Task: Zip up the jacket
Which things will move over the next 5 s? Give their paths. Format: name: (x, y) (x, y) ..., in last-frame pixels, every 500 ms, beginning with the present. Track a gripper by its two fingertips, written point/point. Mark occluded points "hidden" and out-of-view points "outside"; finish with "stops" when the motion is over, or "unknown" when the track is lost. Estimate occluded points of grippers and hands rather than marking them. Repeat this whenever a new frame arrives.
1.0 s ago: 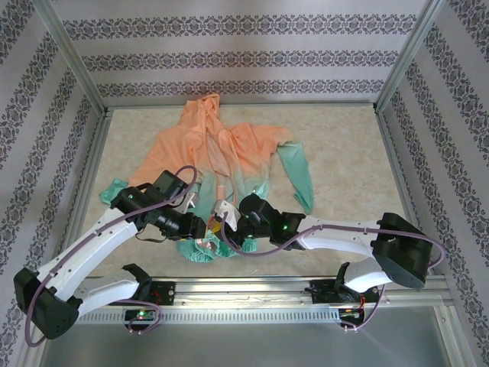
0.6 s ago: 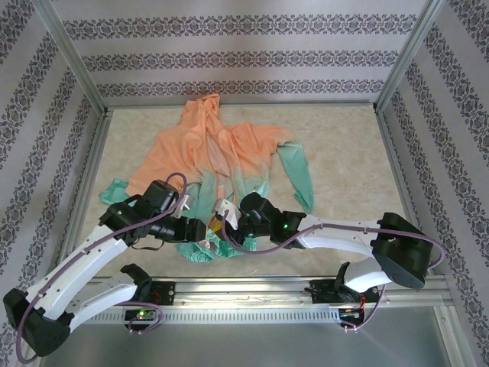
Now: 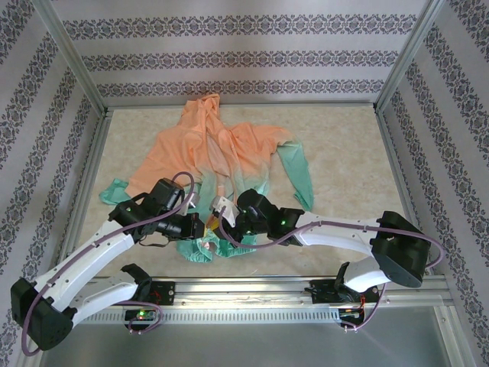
orange and mint green jacket: (213, 173) (213, 173) (212, 175) (211, 176) (211, 177) (213, 180) (216, 182) (225, 185) (233, 185) (237, 183) (237, 181)
robot's left gripper: (204, 234)/(204, 234) (196, 236)/(196, 236) (188, 238)/(189, 238) (184, 239)/(185, 239) (182, 237)/(182, 237) (178, 236)/(179, 236) (173, 235)/(173, 235) (170, 233)/(171, 233) (169, 227)/(169, 227) (164, 218)/(165, 218) (160, 210)/(161, 209)
robot's right gripper: (212, 228)/(212, 228) (211, 222)/(211, 222) (218, 205)/(218, 205) (222, 190)/(222, 190) (228, 171)/(228, 171) (237, 157)/(237, 157) (255, 142)/(255, 142) (275, 135)/(275, 135) (293, 123)/(293, 123) (299, 115)/(299, 115) (303, 111)/(303, 111)

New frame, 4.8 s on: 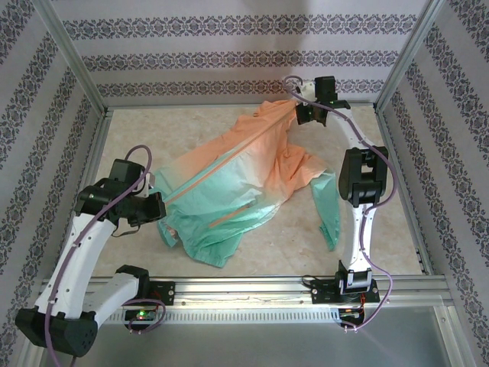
robot's left gripper: (162, 213)/(163, 213) (156, 207)/(157, 207) (157, 199)/(157, 198) (161, 198)/(161, 198) (156, 201)/(162, 199) (140, 192)/(154, 189) (129, 163)/(151, 161) (127, 174)/(154, 171) (132, 186)/(158, 182) (137, 173)/(162, 171) (143, 169)/(168, 169)
robot's right gripper: (301, 111)/(301, 111) (305, 110)/(305, 110) (306, 109)/(306, 109) (309, 111)/(309, 111) (310, 112)/(315, 111) (311, 114)/(322, 112) (313, 133)/(328, 131) (319, 157)/(346, 159) (318, 170)/(345, 171) (318, 165)/(345, 166) (318, 164)/(345, 165)

